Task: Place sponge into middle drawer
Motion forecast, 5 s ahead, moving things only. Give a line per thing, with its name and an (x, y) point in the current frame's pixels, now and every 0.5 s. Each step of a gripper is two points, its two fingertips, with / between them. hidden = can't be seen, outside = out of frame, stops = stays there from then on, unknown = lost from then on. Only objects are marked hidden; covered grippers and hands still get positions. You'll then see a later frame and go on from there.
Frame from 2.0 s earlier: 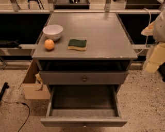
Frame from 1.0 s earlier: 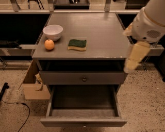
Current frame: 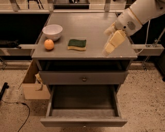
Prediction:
robot gripper: (105, 54)/(104, 33) (104, 57)/(104, 35) (100, 62)/(102, 39) (95, 58)/(104, 36) (93, 53)/(108, 32) (93, 51)/(109, 32) (92, 50)/(108, 31) (89, 46)/(105, 29) (85, 44)/(100, 28) (80, 44)/(94, 29) (76, 47)/(90, 31)

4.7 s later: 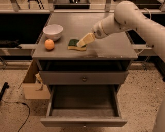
green and yellow sponge: (77, 45) (77, 45) (77, 45) (77, 45) (76, 45) (76, 45) (79, 44) (83, 44) (90, 46) (98, 60) (105, 73)
robot gripper: (78, 45)/(91, 30) (76, 47)/(89, 32) (73, 51)/(86, 36) (73, 51)/(85, 37) (74, 49)/(81, 40) (75, 48)/(80, 41) (77, 47)/(82, 40) (81, 47)/(87, 40) (88, 49)/(94, 42) (95, 63)/(101, 56) (102, 77)/(108, 70)

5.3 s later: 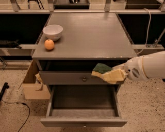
green and yellow sponge: (105, 73) (104, 81) (100, 89) (95, 95) (94, 94) (93, 92) (94, 94) (93, 96) (90, 100) (87, 105) (86, 105)
robot gripper: (102, 77)/(108, 70) (101, 84)/(106, 78) (97, 93)/(102, 86) (93, 98)/(98, 92) (92, 97)/(97, 91) (91, 95)/(96, 89) (92, 97)/(96, 92) (91, 99)/(95, 93) (88, 103)/(93, 98) (85, 108)/(90, 102) (84, 108)/(88, 103)

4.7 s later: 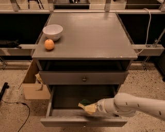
green and yellow sponge: (86, 106) (86, 105) (85, 103) (84, 102) (85, 101) (85, 101) (86, 102) (87, 102) (87, 102) stops
robot gripper: (85, 109)/(89, 104) (84, 107)/(88, 102) (83, 106)/(87, 100) (83, 104)/(87, 99) (83, 104)/(87, 99) (84, 103)/(88, 99) (84, 104)/(88, 99) (85, 104)/(89, 100) (85, 104)/(89, 100) (84, 105)/(90, 99) (81, 106)/(92, 97)

